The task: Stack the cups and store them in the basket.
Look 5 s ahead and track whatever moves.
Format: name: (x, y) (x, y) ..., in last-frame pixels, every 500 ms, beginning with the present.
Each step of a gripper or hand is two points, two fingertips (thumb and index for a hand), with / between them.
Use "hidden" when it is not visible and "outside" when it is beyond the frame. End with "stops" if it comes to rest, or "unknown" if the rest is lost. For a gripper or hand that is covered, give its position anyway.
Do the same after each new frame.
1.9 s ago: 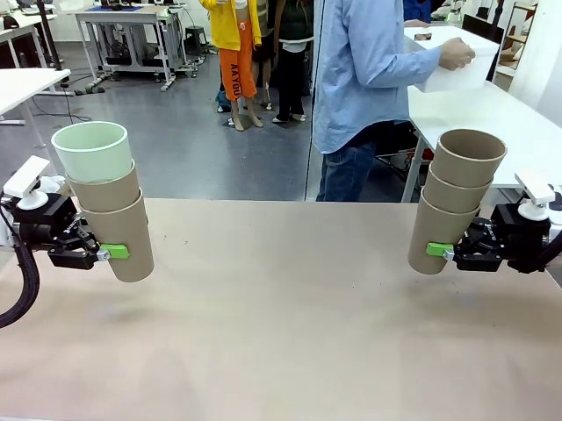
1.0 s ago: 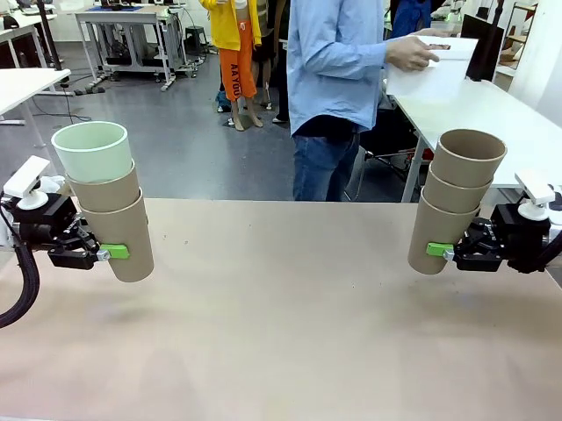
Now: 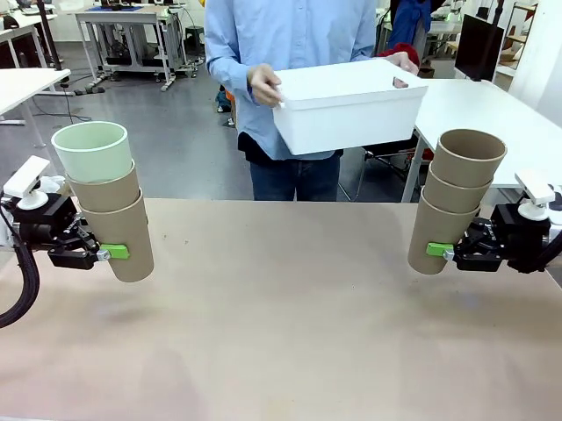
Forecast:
white plastic basket: (349, 104) (316, 117) (315, 126) (298, 173) (291, 218) (286, 222) (288, 223) (289, 223) (290, 223) (291, 220) (293, 218)
stack of three brown cups: (451, 200) (451, 200) (451, 200) (451, 200) (451, 200) (451, 200) (451, 200) (451, 200) (451, 200) (451, 200) (456, 189)
hand on the left: (279, 82)/(280, 98) (247, 88)/(241, 104) (242, 96)/(234, 111) (212, 130)/(202, 143) (191, 178)/(179, 189) (185, 184)/(173, 194) (187, 184)/(175, 194) (188, 183)/(177, 193) (191, 179)/(180, 190) (197, 165)/(186, 175) (203, 156)/(192, 166)
hand on the right: (407, 68)/(416, 72) (388, 84)/(396, 93) (390, 95)/(399, 105) (391, 139)/(400, 151) (391, 184)/(401, 192) (388, 181)/(398, 192) (390, 183)/(400, 194) (393, 186)/(402, 196) (394, 190)/(404, 200) (394, 203)/(403, 212) (396, 212)/(404, 220)

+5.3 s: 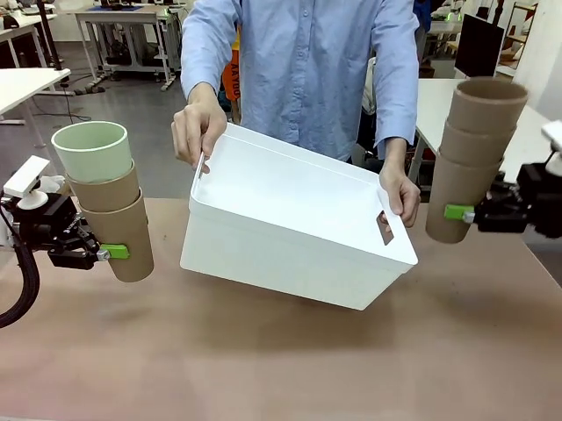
stack of three brown cups: (472, 158) (462, 121) (399, 105) (338, 142) (300, 179) (294, 199) (289, 218) (288, 222) (296, 239) (301, 253) (303, 256)
hand on the left: (206, 155)/(195, 165) (208, 155)/(198, 165) (208, 155)/(197, 165) (207, 157)/(197, 167) (207, 157)/(197, 167) (208, 156)/(198, 166) (210, 155)/(200, 165) (205, 153)/(195, 162) (205, 162)/(195, 173) (205, 167)/(195, 178) (202, 168)/(192, 180)
hand on the right: (398, 212)/(407, 220) (398, 214)/(407, 221) (397, 215)/(406, 222) (397, 217)/(406, 225) (396, 218)/(405, 226) (397, 218)/(405, 226) (398, 218)/(406, 226) (394, 216)/(403, 225) (391, 222)/(399, 229) (392, 225)/(400, 232) (395, 218)/(404, 225)
robot's right gripper: (436, 186)/(442, 208) (436, 157)/(439, 179) (401, 146)/(400, 171) (355, 170)/(351, 195) (323, 200)/(318, 224) (314, 220)/(309, 245) (309, 233)/(305, 257) (307, 235)/(302, 261) (310, 224)/(304, 252) (350, 171)/(348, 196) (437, 135)/(443, 156)

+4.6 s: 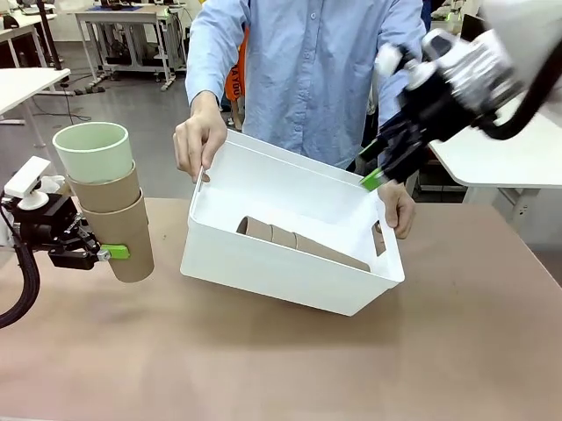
white plastic basket: (292, 225) (292, 221) (296, 215) (299, 212) (300, 210) (306, 210) (305, 212) stops
stack of three brown cups: (302, 255) (304, 257) (307, 248) (309, 242) (309, 239) (307, 241) (285, 246) (268, 248) (269, 243) (269, 238) (275, 225)
stack of two brown cups and one green cup: (109, 201) (109, 201) (109, 201) (109, 201) (109, 201) (109, 201) (96, 173) (97, 144) (159, 111) (220, 78) (262, 103)
hand on the left: (205, 168)/(195, 179) (201, 168)/(191, 180) (197, 171)/(186, 180) (195, 174)/(184, 183) (194, 178)/(183, 187) (195, 195)/(185, 203) stops
hand on the right: (393, 225)/(400, 232) (396, 216)/(405, 224) (405, 191)/(414, 201) (408, 175)/(418, 186) (407, 168)/(417, 178) (405, 148)/(416, 160) (403, 147)/(415, 160) stops
robot's left gripper: (128, 251)/(146, 221) (128, 251)/(146, 221) (128, 251)/(146, 221) (128, 251)/(146, 221) (128, 251)/(146, 221) (128, 251)/(146, 221) (128, 251)/(146, 220) (104, 194)/(122, 165) (148, 128)/(160, 104) (205, 119)/(207, 100) (268, 151)/(264, 132)
robot's right gripper: (364, 161)/(364, 185) (454, 136)/(462, 158) (491, 150)/(506, 174) stops

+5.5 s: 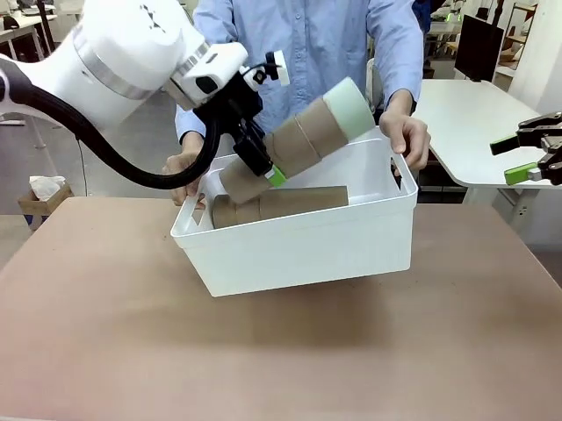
stack of three brown cups: (281, 210) (284, 212) (287, 213) (287, 216) (288, 220) (287, 227) (283, 247) (279, 258) (279, 259) (282, 254) (280, 252)
stack of two brown cups and one green cup: (299, 142) (299, 169) (299, 186) (303, 185) (312, 176) (318, 169) (308, 174) (301, 179) (301, 184) (309, 189) (307, 193)
hand on the left: (192, 194)/(182, 203) (199, 197)/(188, 207) (204, 201)/(192, 212) (205, 205)/(194, 215) (206, 205)/(195, 214) (206, 206)/(196, 214) (205, 207)/(195, 215) (204, 210)/(194, 218) (203, 210)/(193, 218) (204, 203)/(194, 214) (202, 201)/(191, 210)
hand on the right: (400, 151)/(410, 163) (398, 161)/(408, 172) (397, 171)/(406, 181) (396, 175)/(405, 185) (398, 172)/(406, 182) (400, 170)/(408, 180) (400, 170)/(408, 180) (398, 173)/(406, 183) (396, 174)/(405, 184) (400, 170)/(408, 180) (397, 167)/(405, 177)
robot's left gripper: (282, 183)/(279, 163) (277, 210)/(276, 189) (283, 218)/(280, 196) (285, 220)/(282, 197) (291, 216)/(288, 191) (297, 203)/(294, 176) (284, 211)/(282, 183) (279, 208)/(276, 182) (281, 217)/(278, 193) (288, 220)/(285, 195) (289, 217)/(285, 192)

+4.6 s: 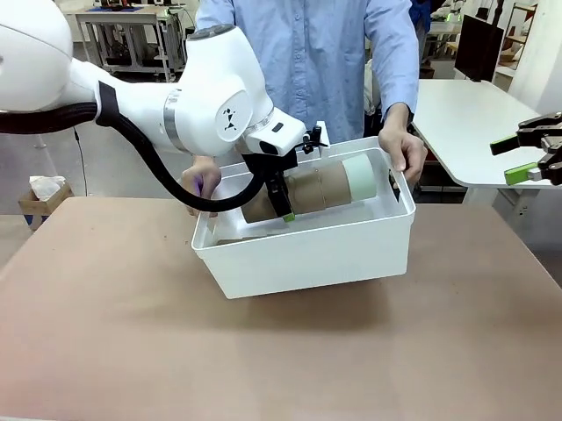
white plastic basket: (308, 218) (304, 215) (302, 215) (303, 217) (305, 218) (311, 209) (310, 203) (312, 197) (311, 173) (309, 146) (303, 134)
stack of three brown cups: (283, 253) (279, 251) (278, 250) (280, 250) (283, 251) (286, 237) (285, 227) (287, 221) (289, 193) (291, 161) (287, 149)
stack of two brown cups and one green cup: (310, 189) (306, 193) (301, 200) (294, 210) (287, 221) (289, 209) (289, 202) (291, 197) (292, 173) (294, 146) (289, 134)
hand on the left: (205, 202)/(194, 213) (202, 201)/(191, 209) (201, 201)/(190, 208) (204, 202)/(194, 209) (206, 203)/(198, 210) (213, 177)/(204, 184) (212, 168)/(203, 175) (216, 163)/(206, 170) (220, 140)/(212, 148) (229, 116)/(223, 122) (233, 106)/(228, 114)
hand on the right: (400, 169)/(408, 179) (396, 167)/(404, 176) (394, 167)/(403, 176) (396, 172)/(405, 180) (398, 176)/(407, 184) (409, 180)/(418, 188) (410, 173)/(419, 182) (411, 167)/(420, 176) (405, 139)/(414, 150) (391, 112)/(398, 123) (378, 103)/(384, 114)
robot's left gripper: (290, 219)/(286, 194) (287, 220)/(283, 195) (285, 223)/(279, 196) (285, 204)/(280, 178) (237, 136)/(238, 115) (114, 111)/(123, 89) (64, 123)/(76, 97) (72, 127)/(84, 102) stops

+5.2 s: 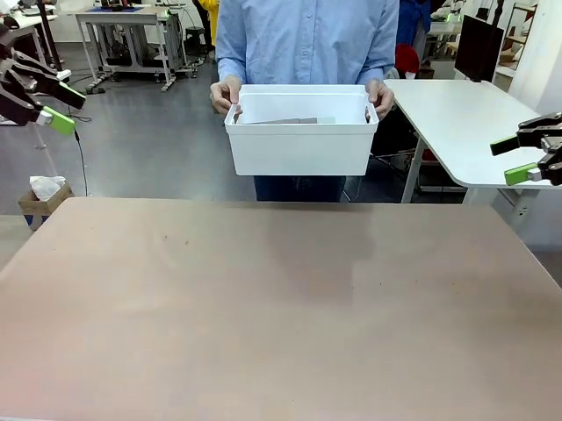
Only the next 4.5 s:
white plastic basket: (301, 130) (298, 123) (310, 115) (361, 100) (416, 81) (441, 76) (458, 83) (474, 94) (479, 101) (481, 107)
stack of three brown cups: (285, 144) (282, 138) (298, 130) (356, 112) (428, 90) hidden hidden hidden hidden hidden
stack of two brown cups and one green cup: (287, 129) (283, 123) (297, 115) (348, 101) (408, 83) hidden hidden hidden hidden hidden
hand on the left: (234, 103)/(230, 111) (228, 98)/(224, 106) (240, 90)/(238, 102) (306, 81)/(305, 93) (400, 73)/(396, 83) (450, 70)/(445, 80) (480, 76)/(476, 86) (502, 86)/(497, 95) (508, 94)/(502, 104) (508, 101)/(503, 111)
hand on the right: (373, 100)/(378, 111) (364, 91)/(373, 100) (369, 77)/(379, 83) (402, 60)/(410, 63) (428, 42)/(438, 44) (429, 40)/(440, 41) (434, 50)/(443, 50) (450, 61)/(459, 62) (454, 69)/(464, 70) (456, 75)/(465, 76)

